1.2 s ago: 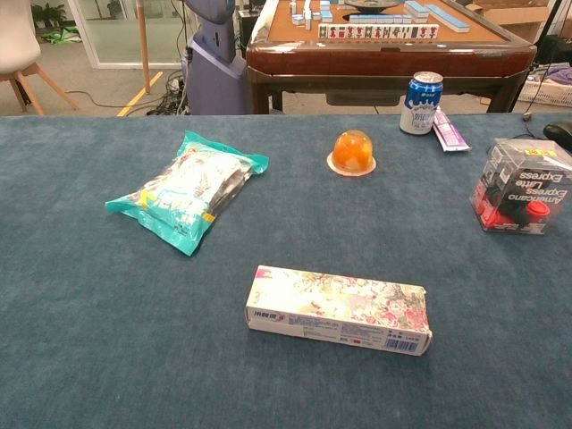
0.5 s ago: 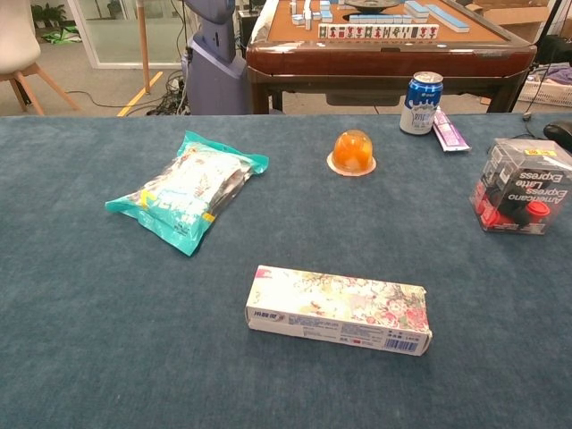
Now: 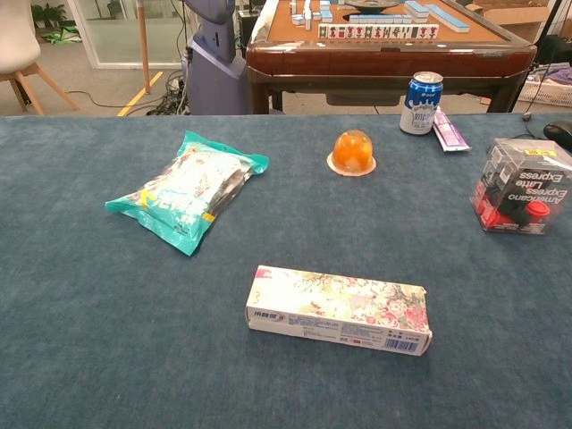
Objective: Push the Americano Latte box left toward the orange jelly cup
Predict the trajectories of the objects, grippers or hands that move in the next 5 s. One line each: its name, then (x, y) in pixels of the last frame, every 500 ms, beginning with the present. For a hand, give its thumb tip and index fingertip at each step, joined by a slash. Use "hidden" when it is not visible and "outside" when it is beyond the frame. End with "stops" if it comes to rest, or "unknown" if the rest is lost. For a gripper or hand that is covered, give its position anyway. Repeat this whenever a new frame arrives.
clear Americano Latte box: (524, 186) (524, 186) (524, 186) (524, 186) (524, 186) (520, 186) (509, 185) (486, 182) (456, 181) (426, 181) (392, 184)
five-fingered robot hand: outside outside outside outside outside outside (548, 222)/(537, 198) (524, 220)/(513, 196) (494, 215)/(484, 192) (463, 216)/(452, 193) (431, 215)/(419, 192)

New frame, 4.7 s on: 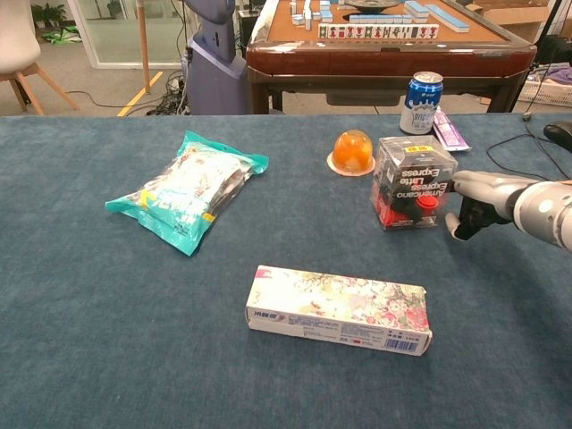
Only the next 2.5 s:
clear Americano Latte box: (413, 181) (378, 185) (367, 188) (362, 189) stops
five-fingered robot hand: (450, 216)/(438, 194) (419, 214)/(407, 191) (426, 204)/(404, 187) (500, 192)/(473, 156) outside outside

